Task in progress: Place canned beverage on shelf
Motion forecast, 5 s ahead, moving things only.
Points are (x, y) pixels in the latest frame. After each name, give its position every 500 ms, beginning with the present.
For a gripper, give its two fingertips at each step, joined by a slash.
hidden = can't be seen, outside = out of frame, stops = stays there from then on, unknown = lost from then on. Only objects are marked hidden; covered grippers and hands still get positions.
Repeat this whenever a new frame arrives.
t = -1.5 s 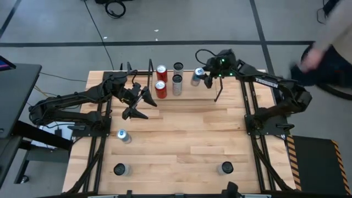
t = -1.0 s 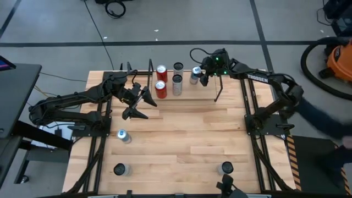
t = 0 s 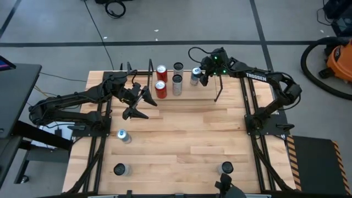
robot's right gripper: (194, 75)/(197, 69) (193, 75)/(196, 69) (192, 77)/(196, 68) (194, 80)/(195, 71) (211, 121)/(205, 109) (215, 140)/(203, 128) (227, 161)/(221, 146) (232, 176)/(230, 159) (227, 177)/(225, 161) (225, 176)/(224, 165) (215, 174)/(215, 163)

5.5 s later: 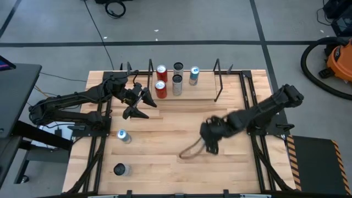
silver can with black lid: hidden (202, 88) (210, 76) stops
robot's left gripper: (157, 107)/(149, 117) (156, 116)/(147, 126) (155, 125)/(143, 136) (155, 125)/(143, 136) (155, 123)/(144, 135) stops
robot's right gripper: (205, 145)/(207, 135) (200, 100)/(203, 90) (206, 78)/(210, 70) (206, 79)/(210, 71) (207, 78)/(210, 71) (206, 78)/(210, 70) (206, 78)/(210, 69) (208, 73)/(213, 64) (210, 76)/(214, 66) (203, 100)/(204, 89) (198, 115)/(196, 103)

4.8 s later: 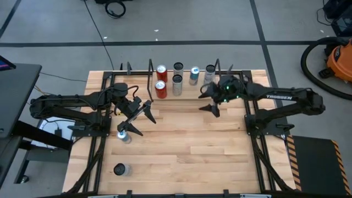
black platform with striped edges: (318, 166) (318, 166) (318, 166) (318, 166) (318, 166) (318, 166) (318, 166) (318, 166) (318, 166) (316, 162) (315, 158)
robot's left gripper: (156, 123)/(143, 135) (156, 121)/(144, 134) (156, 122)/(144, 135) (156, 122)/(143, 135) (156, 122)/(144, 135) (156, 122)/(143, 135) (156, 126)/(143, 139) (162, 113)/(155, 128) (163, 111)/(159, 125) (157, 110)/(156, 124) (137, 113)/(144, 123)
robot's right gripper: (199, 109)/(198, 98) (197, 118)/(195, 106) (196, 118)/(193, 105) (196, 118)/(194, 106) (196, 118)/(194, 106) (197, 120)/(195, 108) stops

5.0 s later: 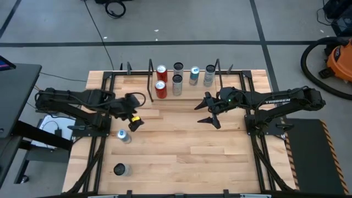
blue and silver can: (124, 136) (124, 136) (124, 136) hidden hidden hidden hidden hidden (158, 116) (165, 116) (174, 117)
black platform with striped edges: (315, 158) (312, 152) (311, 148) stops
robot's left gripper: (137, 113)/(144, 123) (126, 119)/(136, 128) (122, 124)/(133, 133) (116, 128)/(128, 136) (119, 133)/(130, 141) (121, 134)/(131, 142) (126, 136)/(132, 141) (136, 129)/(141, 135) (148, 112)/(152, 119) (168, 107)/(168, 116) (172, 108)/(173, 117)

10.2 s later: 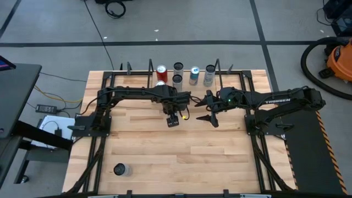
blue and silver can: (172, 118) (172, 118) (172, 118) (172, 118) (172, 118) (172, 118) (172, 118) (172, 118) (172, 118) (174, 115) (185, 102)
robot's left gripper: (171, 112)/(173, 121) (170, 111)/(172, 123) (164, 108)/(167, 120) (160, 107)/(162, 120) (154, 105)/(157, 118) (148, 104)/(151, 117) (143, 102)/(147, 115) stops
robot's right gripper: (196, 119)/(195, 106) (196, 119)/(195, 106) (202, 127)/(197, 115) (198, 121)/(195, 109) (193, 113)/(189, 100) (180, 112)/(178, 99) (171, 112)/(171, 100) (173, 118)/(172, 107) (172, 122)/(171, 110) (172, 121)/(171, 113) (180, 107)/(180, 98)

